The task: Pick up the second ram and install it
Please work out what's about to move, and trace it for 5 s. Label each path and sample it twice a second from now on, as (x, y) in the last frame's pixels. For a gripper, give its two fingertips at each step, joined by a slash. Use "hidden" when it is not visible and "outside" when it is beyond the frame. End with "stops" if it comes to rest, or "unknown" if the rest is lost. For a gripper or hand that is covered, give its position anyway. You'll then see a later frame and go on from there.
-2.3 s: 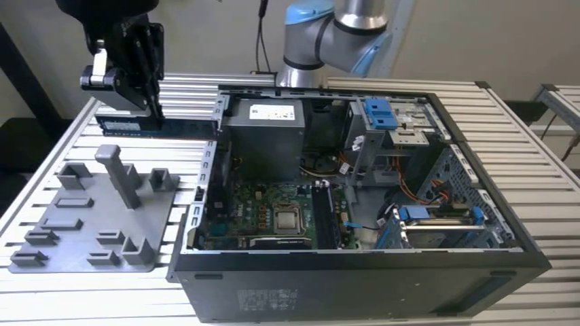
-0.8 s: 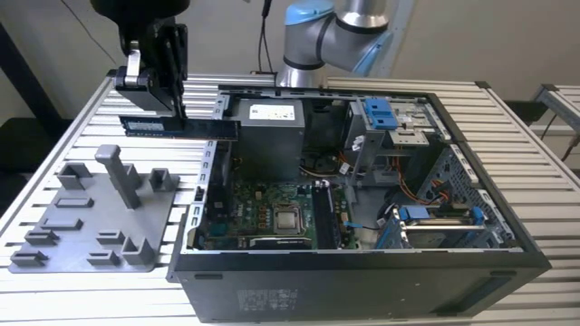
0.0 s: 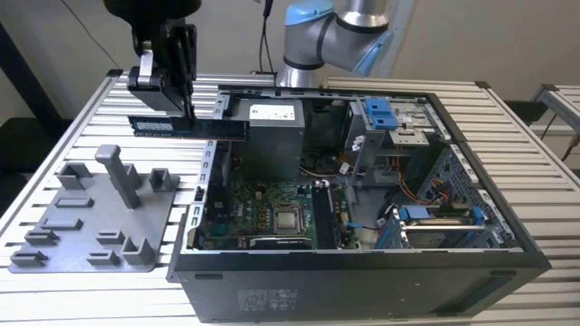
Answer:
RAM stick: (188, 128) (196, 128) (203, 129) (209, 129) (217, 129) (225, 129) (233, 129) (242, 129) (250, 129) (260, 129) (269, 129)
gripper: (186, 128)/(185, 131) (192, 128)/(192, 131) (199, 128)/(198, 131) (205, 128)/(205, 131) (214, 128)/(213, 130) (222, 128)/(221, 130) (230, 128)/(229, 130) (240, 128)/(239, 130) (248, 128)/(248, 130) (257, 128)/(257, 130) (265, 128)/(265, 130)

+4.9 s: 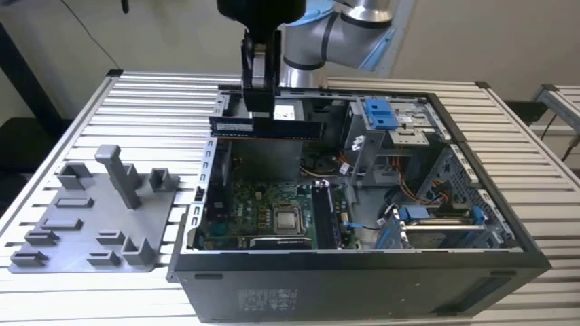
RAM stick: (267, 129) (275, 129) (284, 129) (293, 129) (302, 129) (310, 129) (317, 129) (324, 129) (330, 129) (337, 129) (344, 129)
gripper: (264, 128)/(263, 130) (272, 128)/(272, 130) (281, 128)/(281, 130) (289, 128)/(290, 130) (298, 128)/(298, 130) (305, 128)/(305, 130) (313, 128)/(313, 130) (320, 128)/(320, 130) (326, 128)/(326, 130) (332, 128)/(332, 130) (339, 127)/(339, 130)

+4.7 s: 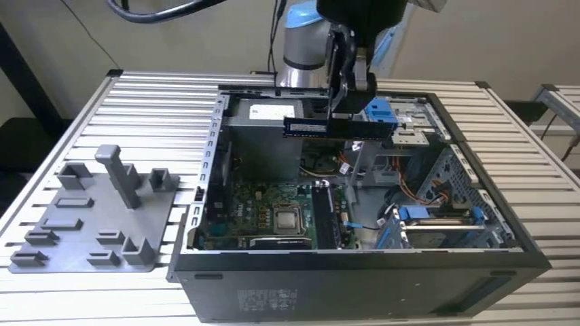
RAM stick: (340, 129) (347, 129) (354, 129) (360, 129) (365, 129) (365, 127) (365, 125) (363, 119) (360, 112) (358, 105) (356, 100)
gripper: (335, 128)/(335, 130) (342, 127)/(342, 130) (349, 127)/(349, 130) (355, 127)/(356, 130) (361, 127)/(362, 130) (362, 127)/(363, 130) (360, 123)/(361, 125) (358, 116)/(358, 118) (355, 108)/(355, 110) (352, 101)/(353, 103) (350, 96)/(350, 98)

